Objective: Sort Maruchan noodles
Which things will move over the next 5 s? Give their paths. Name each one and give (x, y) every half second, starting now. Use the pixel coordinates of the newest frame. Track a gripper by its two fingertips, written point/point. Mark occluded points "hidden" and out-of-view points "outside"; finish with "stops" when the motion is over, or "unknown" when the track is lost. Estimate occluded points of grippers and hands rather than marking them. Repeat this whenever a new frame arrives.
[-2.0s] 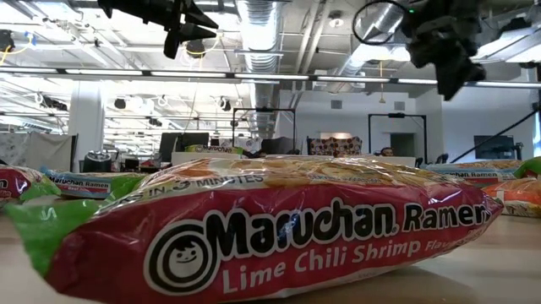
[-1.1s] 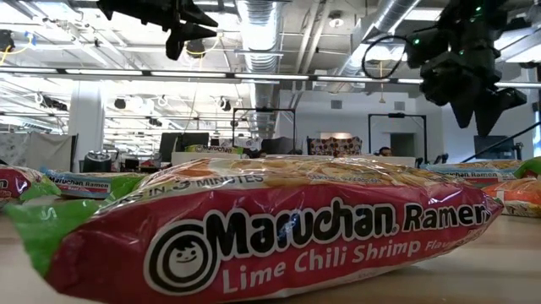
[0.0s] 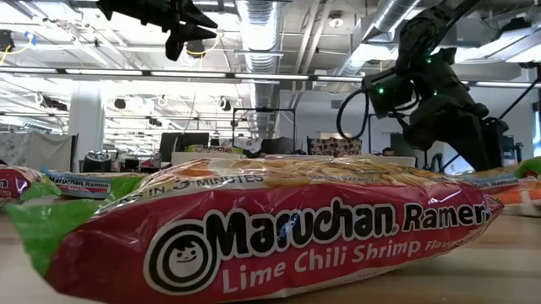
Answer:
blue ramen packet: (489, 182) (487, 182) (473, 180) (407, 127) (342, 94) (296, 96) (286, 112) (287, 133) (287, 154) (287, 159) (289, 162)
robot's left gripper: (215, 34)/(216, 27) (215, 34)/(216, 27) (215, 34)/(216, 27) (215, 37)/(216, 30) (214, 39)/(216, 33) (214, 39)/(216, 33) (213, 43)/(215, 37) (213, 43)/(215, 37) (213, 43)/(215, 37) (213, 43)/(215, 37) (210, 50)/(212, 44)
robot's right gripper: (483, 178)/(498, 180) (491, 187)/(498, 187) (469, 174)/(469, 174) (419, 115)/(419, 115) (342, 85)/(342, 85) (292, 89)/(292, 89) (288, 119)/(289, 119) (295, 148)/(295, 148) (297, 154)/(300, 153) (296, 155)/(302, 152) (290, 139)/(298, 137)

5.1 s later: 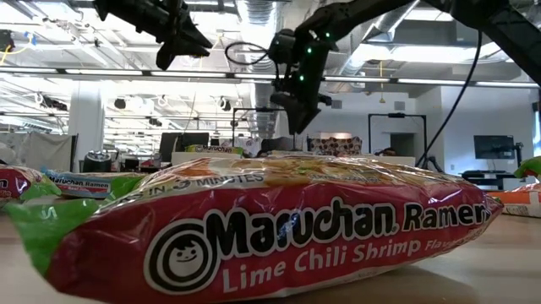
pink and green ramen packet: (4, 187) (4, 187) (4, 187) (4, 187) (4, 187) (4, 187) (4, 187) (4, 187) (8, 187) (16, 186) (43, 169)
robot's left gripper: (209, 53)/(211, 47) (197, 54)/(198, 47) (173, 53)/(173, 41) (98, 70)/(99, 52) (66, 76)/(66, 61) (46, 94)/(41, 83) (22, 127)/(12, 121) outside outside outside (9, 169)/(9, 169)
robot's right gripper: (290, 135)/(297, 133) (299, 97)/(305, 99) (311, 54)/(318, 59) (309, 7)/(316, 18) outside outside outside outside outside outside outside

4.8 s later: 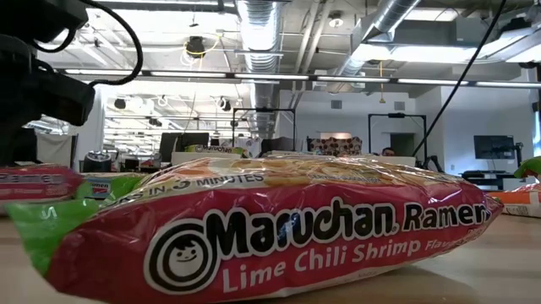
pink and green ramen packet: (21, 186) (75, 144) (129, 103) (187, 89) (209, 92) (209, 118) (209, 144) (210, 147) (209, 152) (208, 158) (208, 160)
robot's left gripper: outside (57, 117)/(57, 117) (120, 82)/(120, 82) (176, 74)/(176, 74) (199, 81)/(199, 81) (206, 114)/(206, 114) (205, 139)/(205, 139) (209, 140)/(209, 140) (205, 142)/(205, 143) (205, 135)/(205, 140) (216, 95)/(218, 95)
robot's right gripper: outside outside outside outside (287, 11)/(295, 18) (294, 24)/(301, 29) (296, 26)/(302, 31) (296, 27)/(303, 31) (297, 27)/(303, 31) (297, 27)/(303, 31) (307, 27)/(312, 31)

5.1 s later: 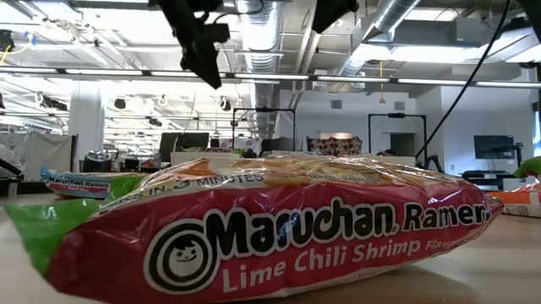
orange ramen packet: (533, 200) (533, 200) (533, 200) (533, 200) (533, 200) (533, 200) (533, 201) (520, 193) (499, 178) (431, 129) (373, 96)
robot's left gripper: (216, 88)/(218, 86) (199, 48)/(200, 43) (174, 31)/(175, 24) (170, 37)/(170, 30) (170, 31)/(169, 23) (170, 32)/(169, 24) (170, 33)/(169, 24) (170, 33)/(169, 25) (170, 33)/(169, 25) (171, 38)/(171, 32) (171, 42)/(171, 37)
robot's right gripper: (312, 29)/(317, 33) (326, 27)/(334, 34) (380, 40)/(392, 47) (463, 39)/(482, 45) (506, 92)/(538, 88) (532, 151)/outside (539, 201)/outside outside (512, 178)/(513, 178) (413, 110)/(414, 110) (362, 88)/(362, 88)

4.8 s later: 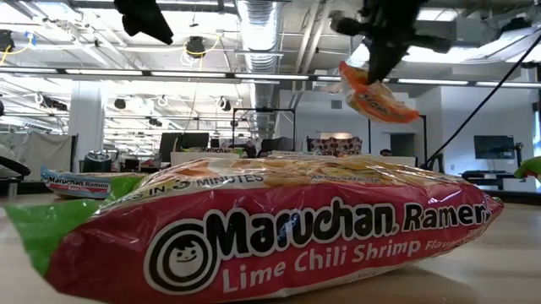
orange ramen packet: (375, 97) (369, 95) (372, 123) (362, 152) (363, 155) (362, 165) hidden hidden hidden hidden hidden
robot's left gripper: (171, 42)/(171, 37) (172, 44)/(174, 42) (185, 26)/(189, 25) (182, 28)/(186, 28) (182, 28)/(186, 28) (182, 28)/(186, 28) (179, 34)/(183, 34) (183, 20)/(186, 15) (175, 20)/(176, 13) (168, 19)/(166, 8) (174, 54)/(176, 43)
robot's right gripper: (370, 88)/(370, 88) (361, 88)/(362, 88) (364, 116)/(364, 116) (362, 146)/(362, 146) (363, 154)/(370, 152) (354, 150)/(369, 148) (328, 119)/(342, 120) (317, 87)/(329, 93) (337, 64)/(348, 74) (359, 12)/(374, 30) outside

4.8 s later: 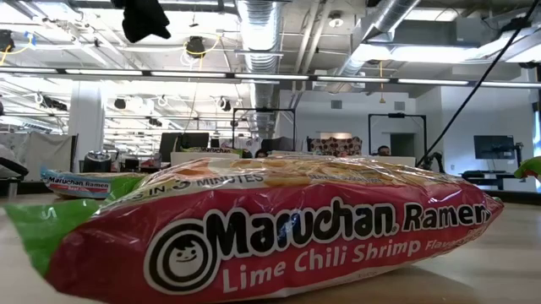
blue ramen packet: (93, 184) (93, 184) (93, 184) (93, 184) (96, 184) (108, 183) (123, 169) (159, 136) (205, 95) hidden hidden
robot's left gripper: (169, 36)/(168, 25) (156, 85)/(158, 76) (124, 114)/(127, 109) (108, 157)/(113, 152) (99, 182)/(105, 178) (98, 189)/(99, 188) (130, 163)/(130, 163) (178, 116)/(178, 116) (224, 73)/(224, 73) (234, 57)/(234, 57) (218, 74)/(220, 70)
robot's right gripper: outside/(374, 7) outside outside/(390, 3) (381, 6)/(386, 16) (371, 8)/(378, 18) (365, 10)/(371, 17) (365, 11)/(370, 18) (363, 10)/(368, 17) (353, 0)/(357, 10) outside/(343, 10) outside/(339, 12)

